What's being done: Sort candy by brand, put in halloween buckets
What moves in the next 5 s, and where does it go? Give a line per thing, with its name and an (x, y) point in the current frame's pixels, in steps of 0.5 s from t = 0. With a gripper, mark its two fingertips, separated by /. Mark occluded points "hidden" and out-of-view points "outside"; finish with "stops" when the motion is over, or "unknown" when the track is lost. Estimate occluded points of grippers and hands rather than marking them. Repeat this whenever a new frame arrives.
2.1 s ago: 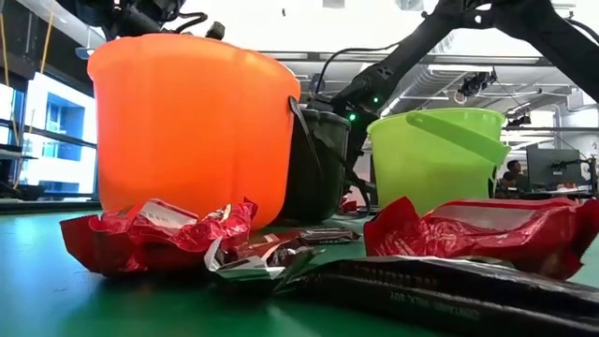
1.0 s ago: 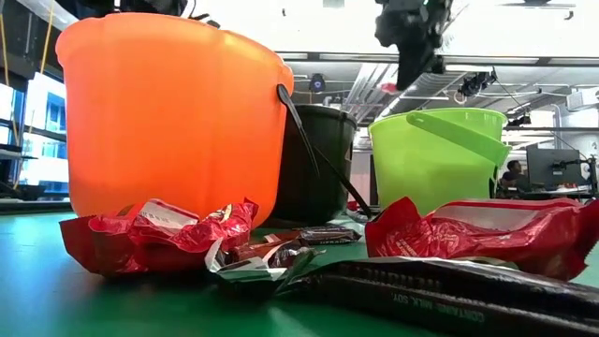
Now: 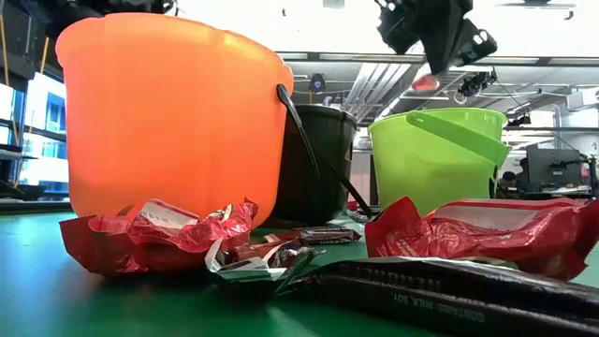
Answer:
small red and white candy: (425, 79) (424, 93) hidden hidden hidden hidden hidden hidden hidden hidden hidden
robot's left gripper: (194, 89)/(197, 65) (205, 64)/(204, 37) (203, 61)/(201, 32) (203, 59)/(200, 30) (212, 57)/(213, 31) (220, 123)/(227, 113) (237, 166)/(241, 159) (242, 199)/(244, 198) (255, 200)/(252, 203) (232, 191)/(232, 190) (200, 80)/(200, 80)
robot's right gripper: (440, 76)/(440, 76) (441, 93)/(441, 93) (429, 96)/(429, 96) (433, 94)/(436, 97) (393, 56)/(411, 80) (447, 62)/(467, 73) (479, 99)/(501, 119) (433, 91)/(453, 118) (430, 98)/(451, 124) (429, 99)/(448, 125) (422, 105)/(439, 128)

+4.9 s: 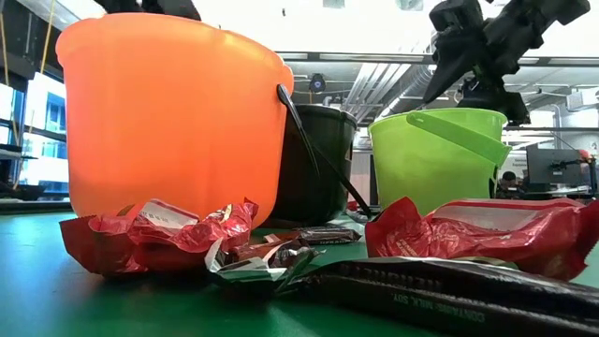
orange bucket: (174, 125) (174, 125) (174, 125) (174, 125) (176, 126) (191, 132) (225, 146) stops
black bucket: (307, 166) (307, 166) (307, 166) (307, 166) (307, 166) (312, 167) (325, 169) stops
robot's left gripper: (205, 109)/(205, 108) outside (176, 32)/outside outside outside (65, 71)/(65, 71) (126, 68)/(126, 68) outside outside outside (141, 0)/(141, 0)
robot's right gripper: (425, 103)/(441, 127) (424, 106)/(438, 128) (426, 106)/(439, 128) (427, 107)/(440, 129) (433, 113)/(446, 133) (433, 113)/(446, 133) (429, 101)/(440, 124) outside/(414, 42) (383, 102)/(355, 119) (436, 10)/(374, 105) outside/(591, 328)

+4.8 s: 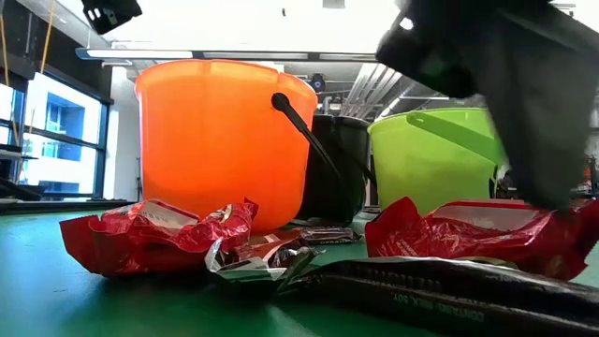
dark brown Hershey's bar: (449, 294) (446, 297) (441, 292) (441, 292) (439, 293) hidden (354, 61) hidden hidden hidden hidden
red KitKat candy: (485, 238) (485, 238) (485, 238) (443, 236) stops
robot's left gripper: outside (143, 2)/(143, 2) (148, 18)/(148, 18) (149, 22)/(149, 22) (148, 22)/(148, 22) (151, 24)/(151, 24) (152, 23)/(152, 23) (131, 5)/(131, 5) (135, 6)/(135, 6) outside outside
robot's right gripper: outside/(547, 210) outside/(562, 329) outside/(522, 243) (585, 260)/(465, 243) outside/(542, 329) outside (342, 64)/(342, 64) (327, 41)/(327, 41) (403, 59)/(403, 59) (343, 41)/(343, 41) (348, 63)/(348, 63)

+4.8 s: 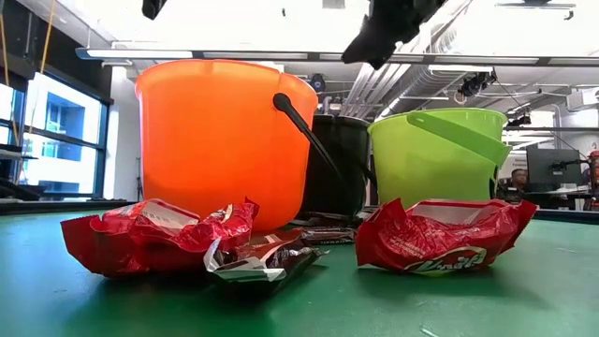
green bucket: (437, 166) (437, 166) (437, 166) (437, 166) (459, 169) (475, 172) stops
dark brown candy bar: (335, 220) (335, 220) (335, 220) (335, 220) (335, 220) (335, 220) (335, 220) (335, 220) (335, 220) (337, 214) (342, 199)
robot's left gripper: outside outside (189, 17)/(189, 17) (180, 17)/(180, 17) stops
robot's right gripper: (344, 58)/(344, 58) (347, 67)/(347, 67) (346, 90)/(346, 91) (340, 139)/(340, 139) (394, 159)/(394, 159) (443, 155)/(443, 155) (360, 146)/(363, 151) (355, 204)/(359, 200) (353, 218)/(356, 213) (345, 232)/(352, 229) (359, 219)/(360, 219)

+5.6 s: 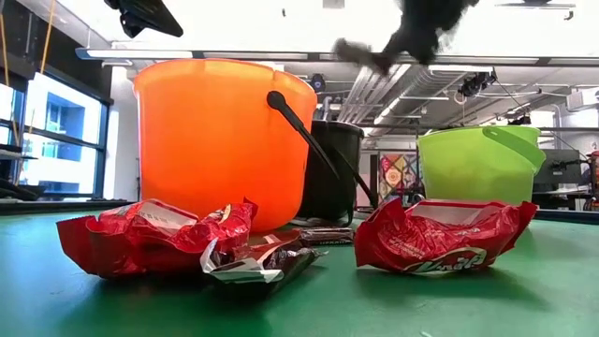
green bucket: (479, 173) (479, 173) (479, 173) (479, 173) (479, 173) (459, 172) (429, 171) (401, 170) (389, 169) stops
dark brown candy bar: (363, 56) (277, 36) hidden hidden hidden hidden hidden hidden hidden hidden hidden
robot's left gripper: (182, 22)/(182, 22) (183, 22)/(183, 22) (183, 22)/(183, 22) (183, 22)/(183, 22) (229, 17)/(229, 17) (267, 42)/(267, 42) (266, 46)/(266, 46) (244, 48)/(244, 48) stops
robot's right gripper: (380, 64)/(380, 64) (279, 19)/(279, 19) (262, 24)/(269, 52) (408, 70)/(408, 71) (508, 149)/(509, 149) (505, 156)/(505, 156) (446, 159)/(446, 159) (413, 105)/(413, 105) (381, 160)/(383, 162) (372, 193)/(370, 195) (376, 216)/(370, 215)

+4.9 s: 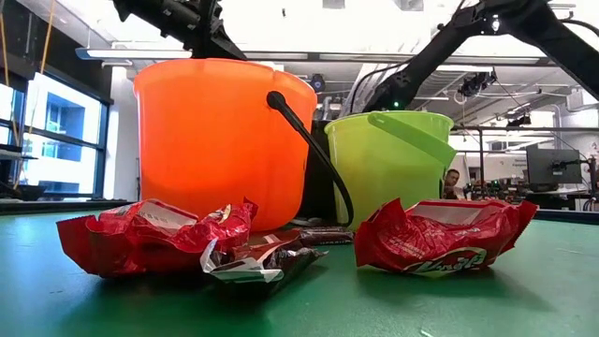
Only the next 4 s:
robot's left gripper: (247, 51)/(247, 51) (238, 59)/(238, 59) (205, 20)/(205, 20) (202, 20)/(202, 20) (203, 35)/(203, 35) outside outside outside (288, 138)/(153, 159)
robot's right gripper: (374, 211)/(368, 211) (377, 218)/(375, 217) (375, 164)/(375, 164) (311, 55)/(311, 55) (258, 59)/(257, 66) (268, 59)/(274, 78) (353, 15)/(355, 32) outside/(404, 0) outside

